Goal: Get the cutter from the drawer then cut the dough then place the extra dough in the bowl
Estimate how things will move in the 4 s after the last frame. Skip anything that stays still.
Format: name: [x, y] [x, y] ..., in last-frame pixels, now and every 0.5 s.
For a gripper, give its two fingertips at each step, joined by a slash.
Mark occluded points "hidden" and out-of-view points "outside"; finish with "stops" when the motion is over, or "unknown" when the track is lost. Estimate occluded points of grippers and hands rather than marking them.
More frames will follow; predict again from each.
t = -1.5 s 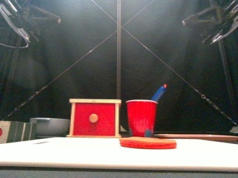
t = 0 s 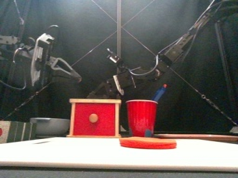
left gripper: [81, 80]/[59, 84] [91, 85]/[81, 94] [96, 95]/[89, 107] [97, 109]/[88, 121] [100, 115]/[91, 126] [100, 117]/[93, 125] [101, 117]/[93, 125] [99, 116]/[92, 125] [98, 116]/[90, 126]

